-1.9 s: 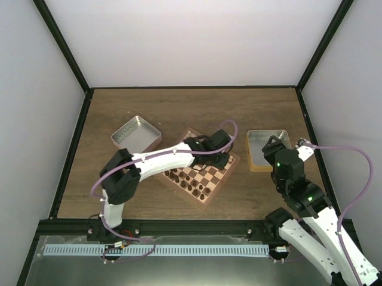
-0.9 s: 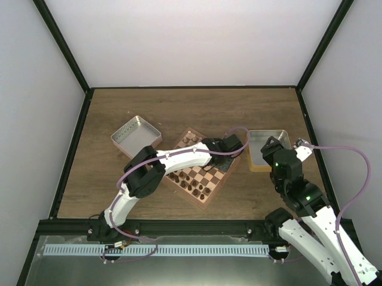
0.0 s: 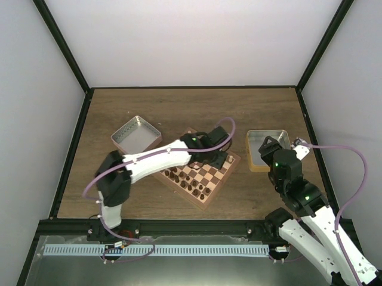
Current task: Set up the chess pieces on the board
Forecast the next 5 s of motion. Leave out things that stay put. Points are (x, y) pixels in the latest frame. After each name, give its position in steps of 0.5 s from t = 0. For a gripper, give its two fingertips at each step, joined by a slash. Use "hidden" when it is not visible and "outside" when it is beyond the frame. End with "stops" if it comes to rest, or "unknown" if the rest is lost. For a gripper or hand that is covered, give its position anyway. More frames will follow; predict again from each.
left gripper: (221, 155)/(225, 153) (160, 134)/(161, 126) (134, 128)/(136, 122) (126, 131)/(128, 124) (123, 142)/(126, 136) (123, 149)/(126, 144) (131, 136)/(134, 131) (138, 126)/(140, 121) (139, 127)/(141, 122) stops
right gripper: (268, 136)/(276, 141) (256, 135)/(264, 138) (251, 135)/(260, 137) (250, 134)/(259, 136) (249, 134)/(258, 136) (247, 134)/(256, 136) (245, 134)/(254, 136) stops

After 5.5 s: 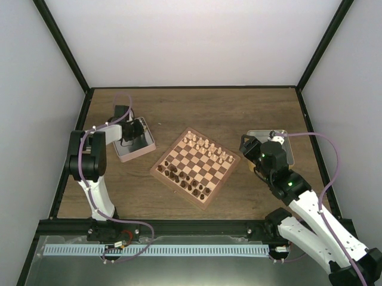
light wooden chess pawn: (144, 127) hidden hidden hidden (146, 127) hidden hidden hidden (161, 110) (189, 126) hidden
left gripper: (142, 130)/(144, 125) (143, 130)/(144, 125) (143, 130)/(145, 125) (144, 130)/(145, 125) (144, 130)/(146, 125) (145, 131)/(147, 127) (145, 131)/(147, 128) (144, 133)/(147, 130) (157, 116)/(158, 113) (188, 128)/(188, 125) (196, 134)/(196, 131)
right gripper: (243, 135)/(252, 136) (243, 136)/(252, 136) (242, 136)/(251, 136) (241, 137)/(250, 137) (240, 137)/(249, 137) (237, 138)/(245, 137) (236, 138)/(244, 137) (232, 138)/(241, 136) (219, 149)/(214, 138) (202, 131)/(199, 127) (199, 131)/(198, 128)

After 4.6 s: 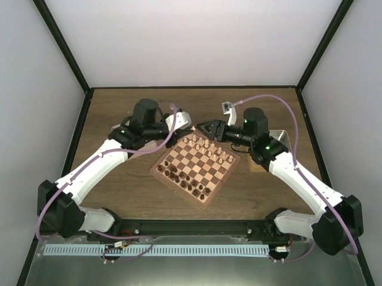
light wooden chess pawn: (193, 128) hidden hidden (202, 124) (201, 124) (200, 123) (202, 122) (202, 123) hidden hidden hidden
left gripper: (192, 130)/(192, 127) (197, 135)/(197, 132) (199, 137)/(198, 134) (200, 130)/(200, 127) (198, 123)/(199, 118) (199, 122)/(200, 118) (201, 123)/(201, 119) (203, 129)/(204, 127) (222, 160)/(224, 158) (220, 162)/(223, 160) (219, 162)/(223, 159)
right gripper: (199, 128)/(197, 125) (199, 132)/(198, 128) (200, 134)/(198, 131) (203, 128)/(202, 125) (203, 126)/(203, 122) (202, 124)/(203, 121) (201, 125)/(205, 120) (221, 125)/(231, 121) (265, 135)/(273, 139) (275, 138)/(283, 142) (273, 138)/(280, 142)

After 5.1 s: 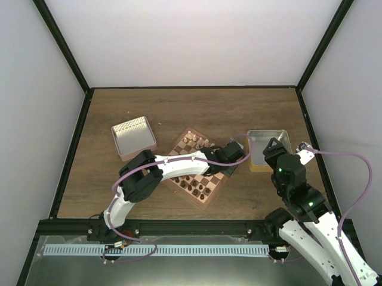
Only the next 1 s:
left gripper: (219, 162)/(223, 159) (217, 164)/(222, 155) (193, 166)/(201, 144)

